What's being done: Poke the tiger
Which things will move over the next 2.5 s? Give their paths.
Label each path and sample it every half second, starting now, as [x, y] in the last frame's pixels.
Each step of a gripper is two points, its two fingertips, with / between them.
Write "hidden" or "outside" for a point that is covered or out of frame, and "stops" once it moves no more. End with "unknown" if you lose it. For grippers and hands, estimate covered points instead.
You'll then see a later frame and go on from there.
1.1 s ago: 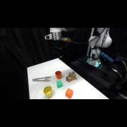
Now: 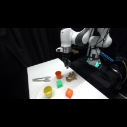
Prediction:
black robot gripper: [67, 68]/[65, 66] [69, 72]/[67, 71] [71, 76]/[69, 75] [71, 76]/[70, 73] [68, 66]/[67, 63] [66, 59]/[64, 56]

